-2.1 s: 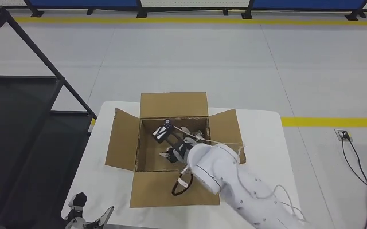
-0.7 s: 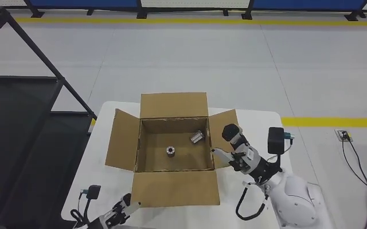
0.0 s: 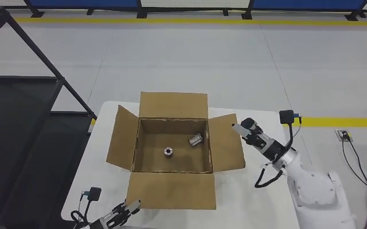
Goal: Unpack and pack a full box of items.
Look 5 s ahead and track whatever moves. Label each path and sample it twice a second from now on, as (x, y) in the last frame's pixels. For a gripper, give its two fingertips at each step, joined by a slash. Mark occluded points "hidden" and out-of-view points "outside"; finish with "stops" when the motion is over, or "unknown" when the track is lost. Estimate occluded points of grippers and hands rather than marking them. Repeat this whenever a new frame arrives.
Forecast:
robot's left gripper: (139, 200)/(139, 200) (134, 203)/(134, 203) (111, 199)/(122, 205) (89, 182)/(104, 189) (95, 177)/(109, 187) (99, 160)/(112, 161) (129, 158)/(149, 164) (146, 157)/(169, 163) (149, 159)/(173, 163) (151, 159)/(174, 162) (145, 154)/(166, 157)
robot's right gripper: (233, 125)/(244, 122) (233, 126)/(243, 131) (219, 130)/(230, 134) (197, 130)/(208, 127) (189, 127)/(200, 126) (183, 119)/(194, 124) (178, 116)/(188, 127) (183, 130)/(191, 137) (175, 132)/(189, 140) (172, 133)/(187, 141) (168, 133)/(183, 140)

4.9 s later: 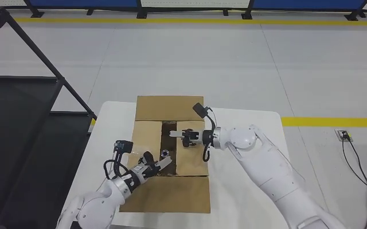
robot's left gripper: (149, 156)/(172, 158) (90, 158)/(91, 150) (85, 162)/(77, 148) (114, 180)/(102, 153) (121, 174)/(107, 147) (130, 164)/(115, 139) (120, 161)/(102, 139) (128, 163)/(112, 140) (127, 153)/(120, 143) (120, 148)/(120, 148) (116, 149)/(116, 149)
robot's right gripper: (170, 133)/(185, 140) (161, 128)/(176, 135) (158, 131)/(174, 137) (149, 140)/(170, 142) (146, 144)/(167, 146) (144, 143)/(165, 146) (144, 139)/(165, 143) (143, 137)/(163, 144) (142, 136)/(163, 143) (144, 132)/(163, 142) (149, 137)/(154, 139)

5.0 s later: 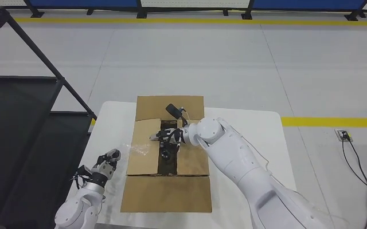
clear packing tape strip: (134, 149) (128, 149) (123, 149) (119, 149) (115, 148) (112, 147) (109, 147) (101, 149) (94, 148) (87, 147) (83, 147)
robot's left gripper: (116, 149)/(116, 149) (108, 149)/(108, 149) (100, 152)/(100, 152) (105, 160)/(88, 146) (107, 164)/(85, 146) (103, 165)/(79, 148) (104, 166)/(79, 148) (98, 164)/(74, 150) (96, 163)/(72, 146) (92, 162)/(66, 145) (89, 162)/(62, 146)
robot's right gripper: (149, 137)/(154, 139) (151, 138)/(152, 138) (151, 138)/(151, 138) (151, 138)/(151, 138) (150, 138)/(150, 138) (150, 138)/(150, 138) (146, 133)/(157, 138) (145, 129)/(164, 139) (145, 125)/(162, 131) stops

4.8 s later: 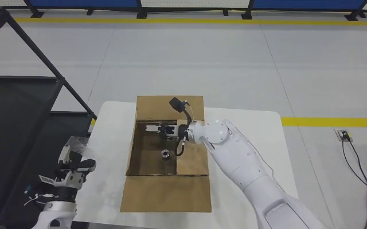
clear packing tape strip: (83, 147) (82, 147) (88, 148) (92, 147) (88, 145) (89, 146) (90, 146) (92, 147) (128, 147) (136, 146) (136, 146)
robot's left gripper: (91, 162)/(65, 146) (88, 162)/(61, 147) (97, 162)/(74, 144) (98, 162)/(77, 144) (96, 161)/(74, 143) (102, 161)/(82, 143) (99, 163)/(77, 145) (96, 163)/(71, 147) (91, 163)/(63, 147) (69, 171)/(31, 159) (69, 171)/(32, 159)
robot's right gripper: (146, 127)/(164, 133) (147, 128)/(164, 134) (136, 134)/(156, 136) (145, 134)/(149, 135) (150, 135)/(150, 135) (150, 135)/(150, 135) (151, 135)/(151, 135) (151, 135)/(151, 135) (151, 136)/(151, 136) (152, 135)/(153, 135) (149, 120)/(170, 125)

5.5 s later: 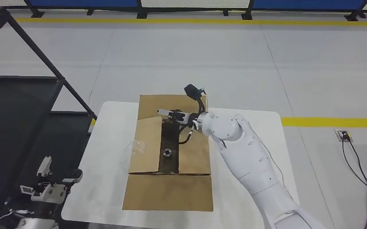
robot's left gripper: (79, 171)/(46, 157) (109, 192)/(108, 171) (118, 200)/(123, 179) (129, 209)/(131, 188) (133, 199)/(126, 178) (126, 176)/(103, 157) (128, 159)/(109, 141) (132, 151)/(119, 134) (135, 148)/(125, 130) (138, 147)/(130, 127) (138, 145)/(131, 126)
robot's right gripper: (158, 111)/(179, 119) (193, 87)/(203, 102) (209, 79)/(217, 99) (200, 90)/(210, 108) (198, 91)/(204, 109) (200, 90)/(202, 106) (188, 93)/(192, 108) (183, 103)/(186, 121) (176, 109)/(183, 133) (178, 119)/(184, 140) (178, 117)/(182, 139)

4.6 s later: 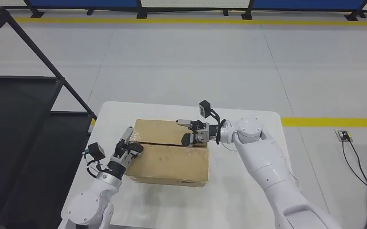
robot's left gripper: (138, 146)/(130, 127) (138, 145)/(130, 126) (106, 148)/(74, 129) (105, 150)/(76, 131) (116, 161)/(95, 139) (129, 161)/(112, 137) (121, 146)/(94, 129) (125, 156)/(102, 137) (133, 152)/(111, 132) (130, 142)/(103, 128) (114, 133)/(81, 124)
robot's right gripper: (177, 120)/(183, 141) (175, 120)/(182, 143) (173, 124)/(181, 145) (172, 126)/(181, 146) (170, 131)/(181, 150) (170, 133)/(181, 151) (170, 133)/(181, 152) (170, 133)/(182, 152) (168, 133)/(180, 151) stops

